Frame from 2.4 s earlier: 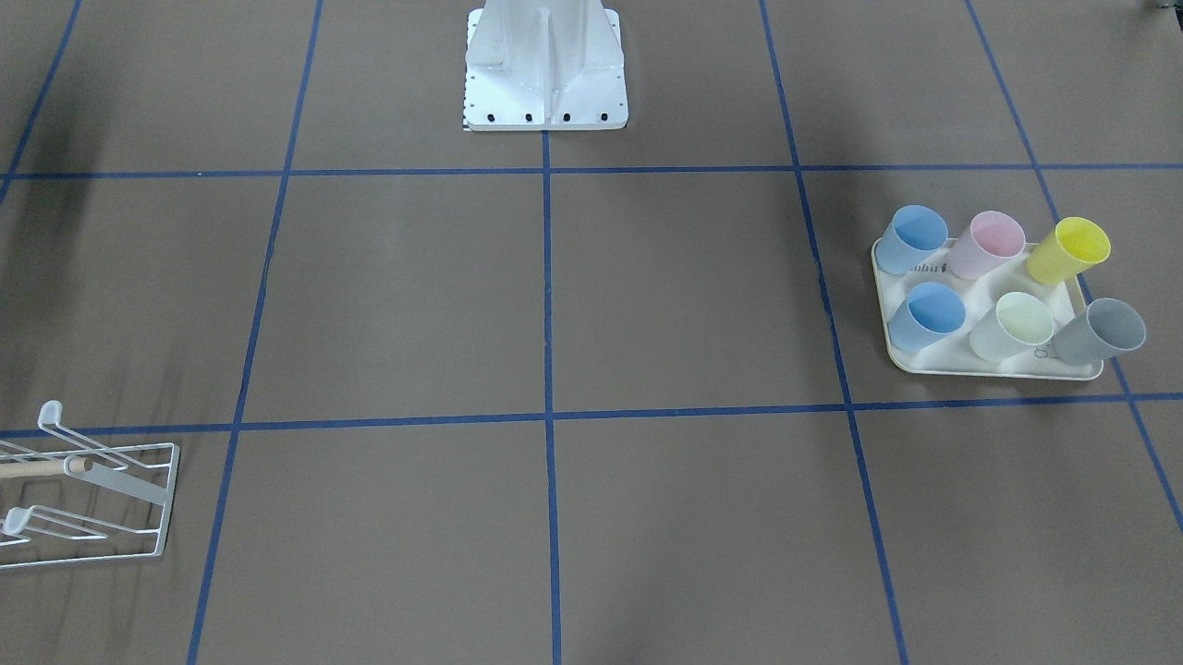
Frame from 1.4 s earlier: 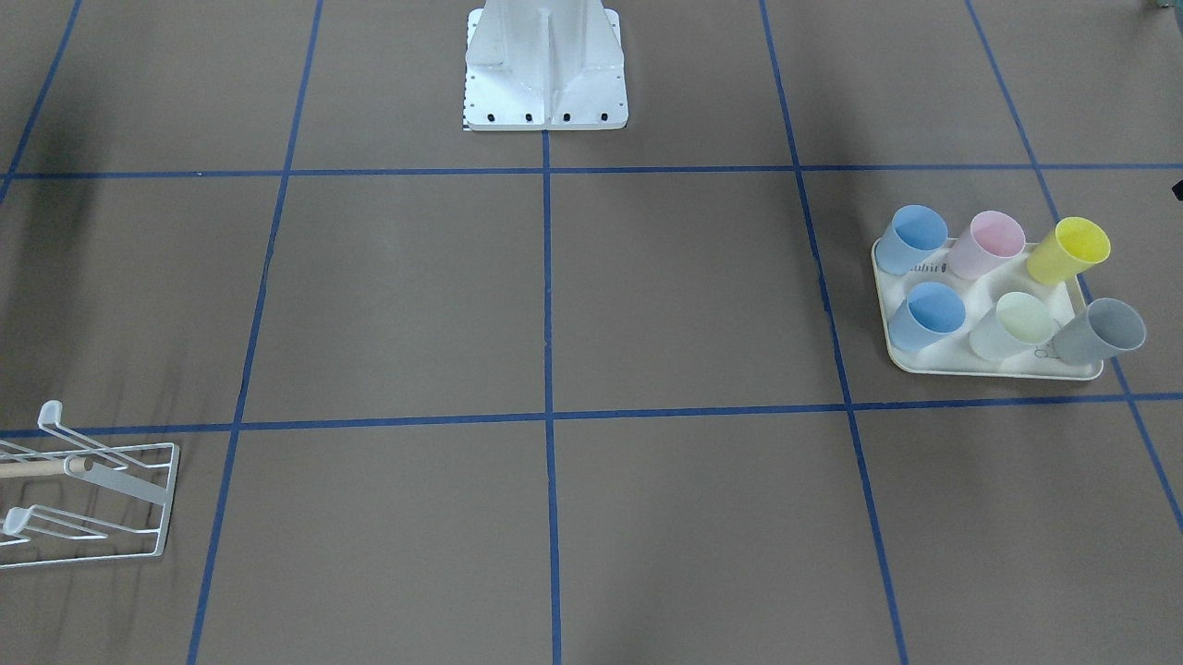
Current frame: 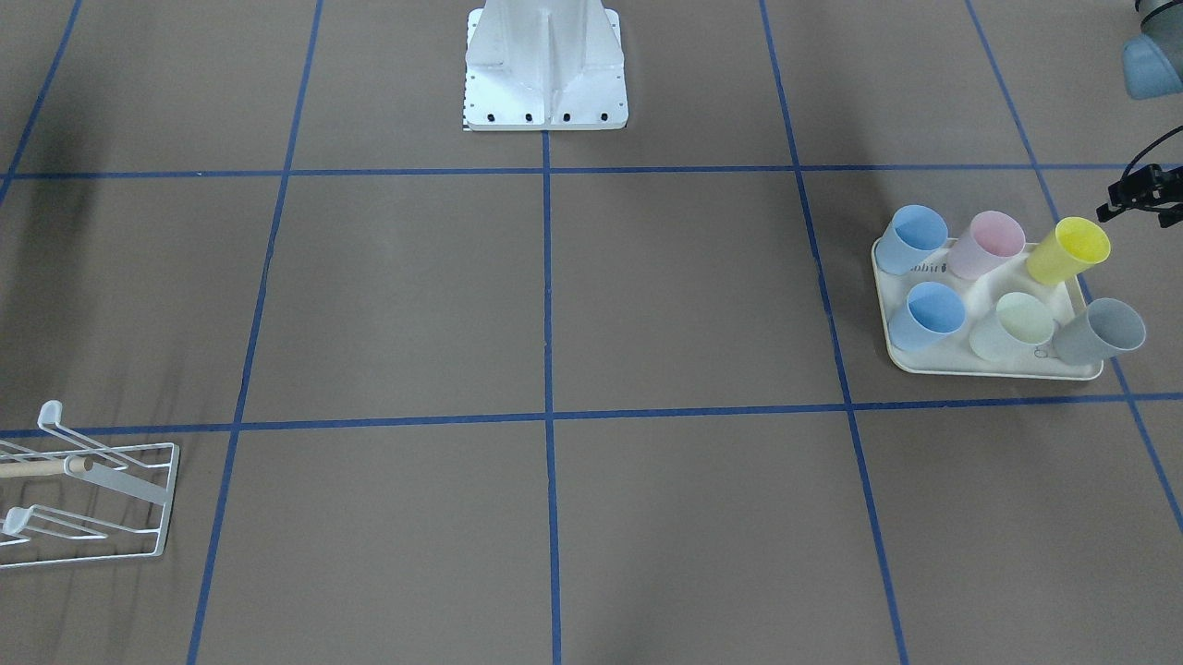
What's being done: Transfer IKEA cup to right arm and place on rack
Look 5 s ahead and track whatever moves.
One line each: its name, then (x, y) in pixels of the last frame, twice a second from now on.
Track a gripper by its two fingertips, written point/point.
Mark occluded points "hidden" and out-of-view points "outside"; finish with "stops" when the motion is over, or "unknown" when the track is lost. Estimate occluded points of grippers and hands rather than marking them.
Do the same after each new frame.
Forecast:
yellow cup: (1068, 249) (1063, 249) (1058, 249) (1067, 244) (1051, 237) (968, 240) (870, 242) (678, 238) (629, 201) (580, 165) (530, 128)
robot's left gripper: (1150, 231)/(1093, 224) (1142, 256)/(1090, 250) (1106, 262)/(1093, 260) (1083, 246)/(1082, 246) (1135, 237)/(1134, 237) (1059, 240)/(1058, 240) (891, 244)/(889, 244) (706, 241)/(704, 241) (597, 214)/(596, 214) (563, 178)/(562, 178) (541, 139)/(541, 139)
robot's right gripper: outside outside outside outside (18, 258)/outside (94, 283)/(33, 303) (224, 288)/(167, 311) (357, 262)/(305, 283) (413, 208)/(380, 240) (425, 133)/(420, 182) (441, 94)/(446, 150)

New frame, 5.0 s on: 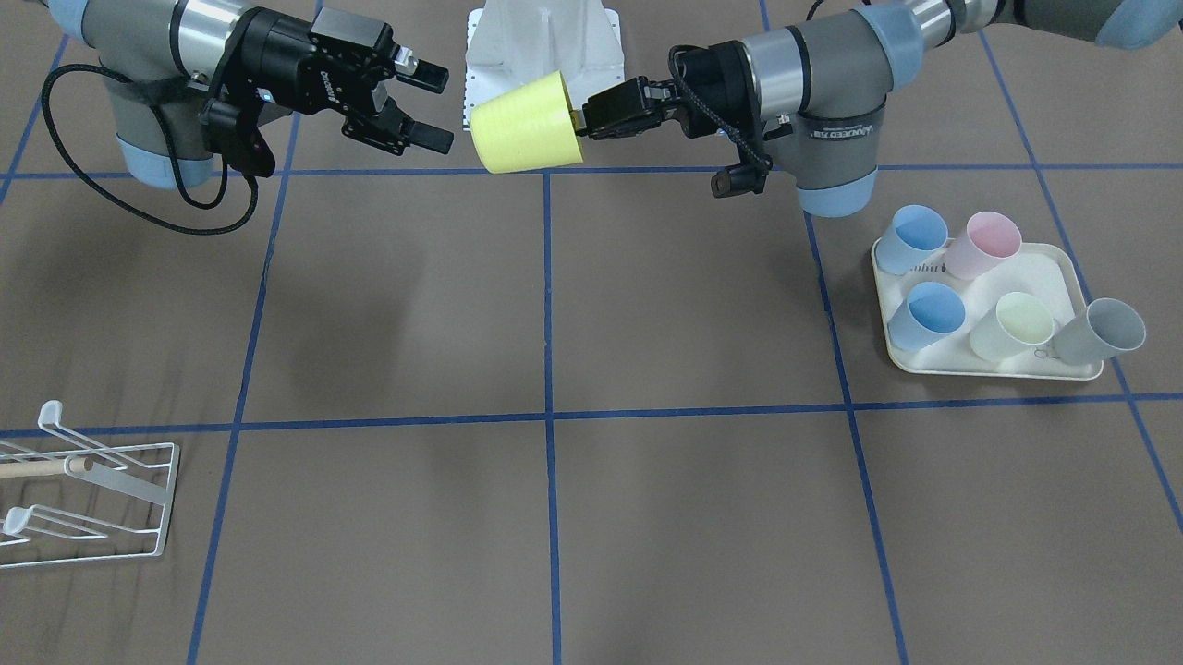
yellow cup: (527, 126) (517, 111) (508, 96) (491, 90) (468, 93) (366, 144) (192, 238) (61, 312) (35, 337) (11, 361) (16, 377)
robot's left gripper: (538, 136)/(538, 135) (516, 108)/(516, 107) (514, 99)/(514, 98) (510, 96)/(510, 86) (541, 93)/(547, 68) (628, 151)/(644, 127) (749, 218)/(765, 196) (801, 269)/(796, 255) (817, 278)/(809, 267) stops
robot's right gripper: (442, 92)/(447, 148) (466, 71)/(471, 130) (479, 64)/(484, 122) (489, 75)/(491, 116) (463, 64)/(470, 109) (357, 108)/(372, 151) (181, 219)/(186, 256) (19, 287)/outside outside outside outside

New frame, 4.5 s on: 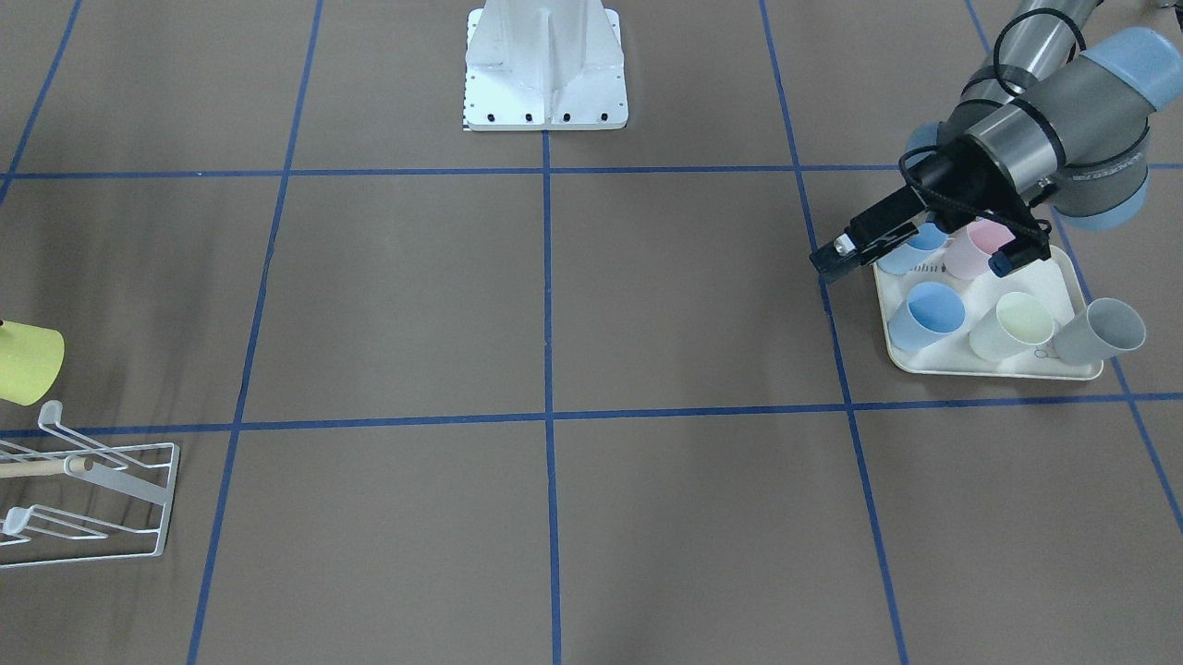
yellow cup: (11, 360) (16, 376) (21, 392) (32, 399) (46, 404) (71, 424) stops
robot's left gripper: (818, 280)/(809, 269) (817, 281)/(808, 270) (818, 281)/(810, 270) (819, 281)/(811, 270) (819, 281)/(811, 270) (820, 282)/(812, 271) (835, 286)/(825, 276) (932, 295)/(910, 281) (1073, 314)/(1028, 299) outside/(1133, 308) outside/(1141, 317)
robot's right gripper: outside outside (10, 368)/outside (26, 378)/outside (41, 383)/outside (51, 384)/outside (57, 378)/outside (53, 356)/outside (52, 349)/outside stops

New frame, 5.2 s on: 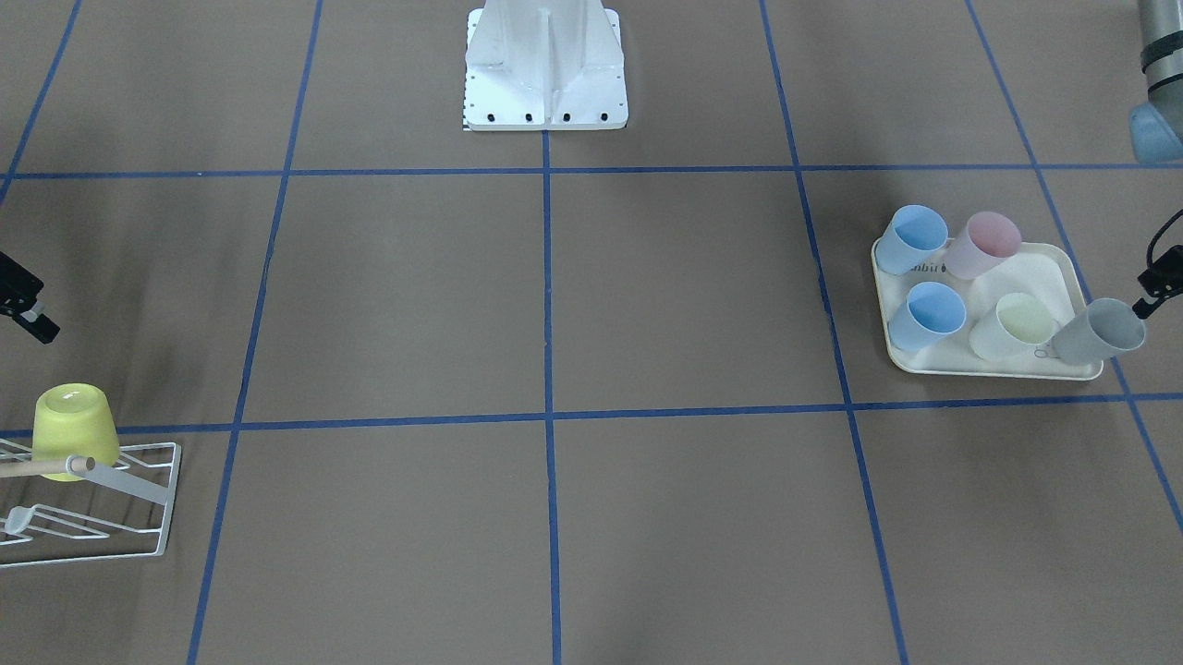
grey cup: (1098, 332) (1098, 329) (1098, 326) (1107, 320) (1091, 297) (1059, 265) (942, 232) (697, 199) (580, 151) (510, 97) (454, 53)
robot's left gripper: outside/(1140, 318) (1177, 323)/(1119, 321) (1143, 328)/(1123, 327) (1119, 321)/(1116, 321) (1163, 307)/(1161, 307) (1145, 264)/(1144, 264) (977, 246)/(976, 246) (705, 217)/(704, 217) (559, 140)/(558, 139) (505, 94)/(504, 93) (477, 69)/(477, 68)
robot's right gripper: (55, 339)/outside (66, 320)/outside (77, 314)/(10, 338) (80, 312)/(13, 337) (84, 311)/(17, 336) (109, 290)/(50, 314) (139, 256)/(96, 285) (174, 212)/(144, 253) (219, 170)/(202, 221) (280, 117)/(281, 177) (325, 72)/(334, 139)

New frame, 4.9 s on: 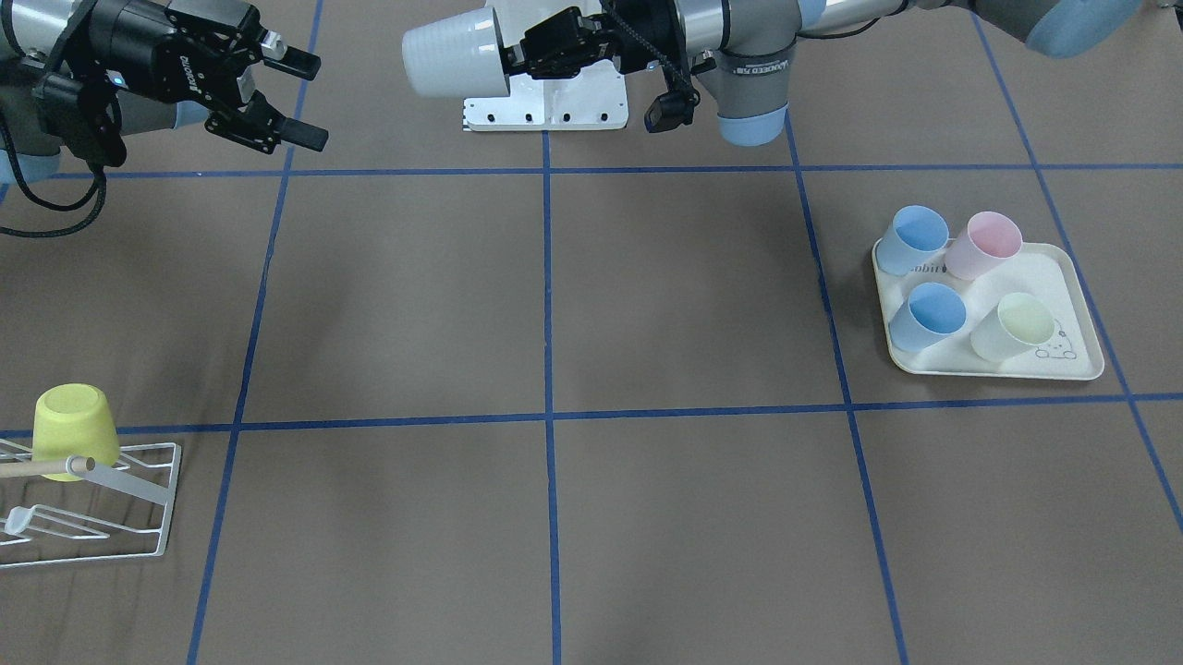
grey cup: (455, 54) (450, 50) (445, 46) (440, 43) (436, 39) (432, 35) (430, 32) (428, 30) (348, 108) (208, 203) (116, 257)
robot's left gripper: (478, 71)/(478, 70) (472, 69)/(471, 68) (465, 64)/(465, 63) (460, 59)/(460, 58) (455, 53)/(455, 52) (454, 51)/(454, 50) (454, 52)/(453, 50) (470, 66)/(465, 44) (545, 153)/(538, 128) (667, 266)/(636, 249) (854, 333)/(809, 323)
robot's right gripper: (317, 79)/(325, 145) (357, 50)/(370, 118) (383, 37)/(397, 103) (387, 27)/(402, 95) (391, 19)/(408, 88) (400, 14)/(417, 83) (413, 23)/(425, 76) (409, 21)/(422, 72) (352, 71)/(362, 124) (182, 206)/(176, 250) outside

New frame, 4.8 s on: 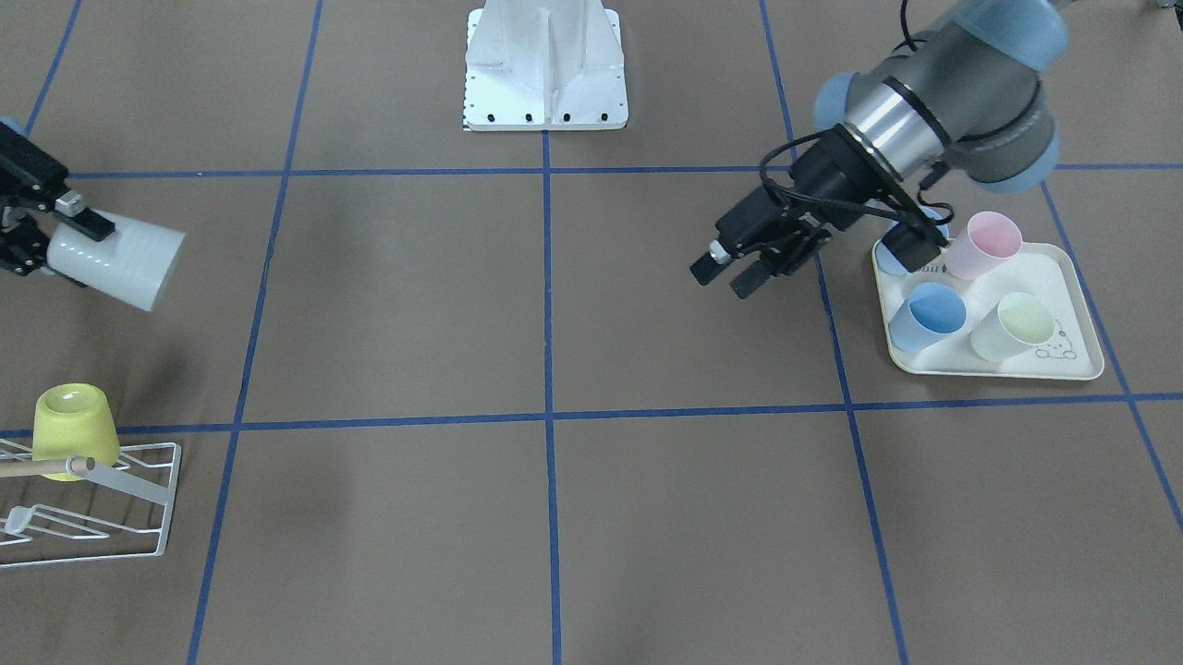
grey cup: (116, 257) hidden hidden hidden hidden hidden (0, 395) (0, 405) (1, 414) (7, 419) (13, 423)
robot's left gripper: (759, 304)/(720, 291) (925, 352)/(874, 346) (1006, 361)/(951, 359) (1059, 358)/(998, 355) (1087, 355)/(1022, 355) (1090, 349)/(1026, 349) stops
robot's right gripper: (77, 254)/(61, 293) outside outside outside outside outside outside outside outside outside (6, 421)/outside

